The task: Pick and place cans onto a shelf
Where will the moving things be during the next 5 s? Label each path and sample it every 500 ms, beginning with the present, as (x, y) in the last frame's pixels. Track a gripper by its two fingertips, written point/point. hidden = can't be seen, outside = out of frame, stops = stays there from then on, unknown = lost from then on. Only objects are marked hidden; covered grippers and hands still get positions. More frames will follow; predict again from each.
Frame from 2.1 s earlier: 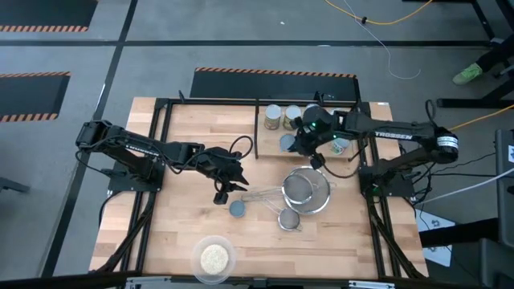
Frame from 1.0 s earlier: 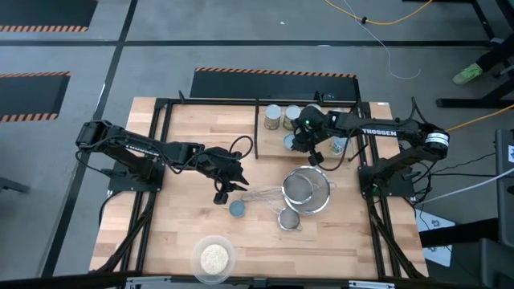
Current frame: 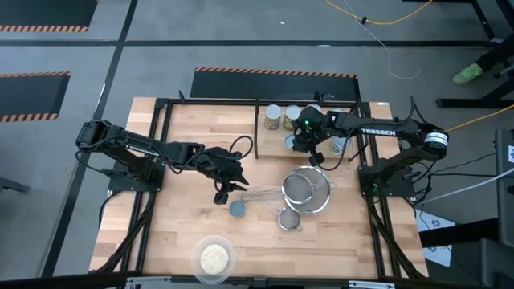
robot's left gripper: (249, 185)/(247, 190) (249, 185)/(248, 190) (249, 185)/(248, 190) (249, 185)/(248, 190) (249, 185)/(247, 190) (246, 189)/(245, 193) (239, 207)/(237, 212) (236, 218)/(234, 223) stops
robot's right gripper: (293, 150)/(293, 149) (294, 149)/(293, 146) (295, 150)/(293, 146) (293, 145)/(291, 141) (289, 144)/(288, 140) (284, 164)/(282, 160) (284, 180)/(281, 176) (285, 186)/(282, 182) stops

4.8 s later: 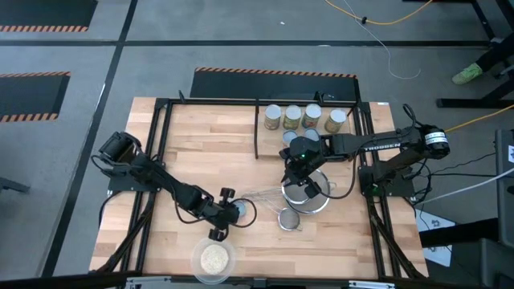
small can with orange label: (237, 209) (237, 209) (236, 210) (241, 214) (251, 205) (259, 195) (260, 193) (261, 193) (261, 193) (264, 192) (276, 188)
robot's left gripper: (237, 216)/(236, 221) (237, 217)/(236, 220) (236, 219)/(236, 219) (240, 223)/(240, 223) (248, 215)/(248, 215) (257, 203)/(257, 203) (259, 200)/(259, 200) (259, 200)/(259, 200) (259, 199)/(259, 199) (260, 199)/(259, 203) (264, 194)/(263, 199)
robot's right gripper: (284, 187)/(282, 183) (284, 187)/(282, 183) (284, 187)/(282, 183) (274, 184)/(271, 179) (270, 191)/(265, 181) (265, 200)/(260, 191) (265, 205)/(260, 196) (264, 203)/(261, 198) (263, 201)/(262, 200) (265, 200)/(265, 200) (280, 197)/(280, 196)

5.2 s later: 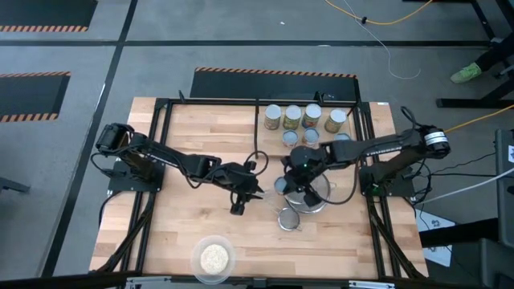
small can with orange label: (282, 185) (278, 151) (277, 138) (274, 138) (273, 141) stops
robot's right gripper: (284, 194)/(283, 193) (277, 162)/(277, 161) (276, 146)/(276, 145) (272, 146)/(272, 145) (272, 149)/(271, 148) stops

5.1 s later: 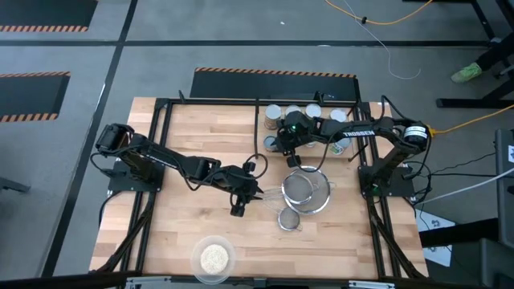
robot's left gripper: (264, 194)/(263, 199) (272, 182)/(271, 187) (239, 151)/(239, 158) (201, 146)/(201, 152) (202, 154)/(202, 159) (201, 158)/(201, 163) (202, 157)/(203, 162) (203, 151)/(204, 156) stops
robot's right gripper: (273, 152)/(271, 146) (266, 152)/(264, 145) (282, 146)/(280, 139) (301, 155)/(298, 148) (311, 162)/(308, 154) (320, 164)/(317, 157) (319, 156)/(318, 148) (330, 168)/(327, 160) (338, 175)/(335, 168) (353, 173)/(349, 166) (334, 178)/(331, 171)

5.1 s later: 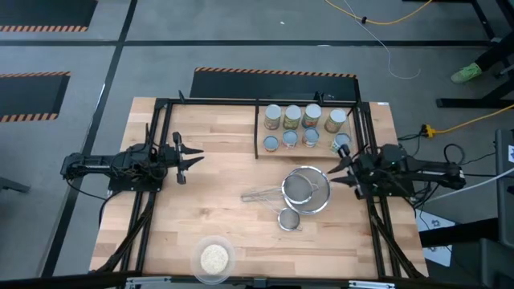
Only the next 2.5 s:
robot's right gripper: (331, 180)/(328, 173) (323, 172)/(322, 165) stops

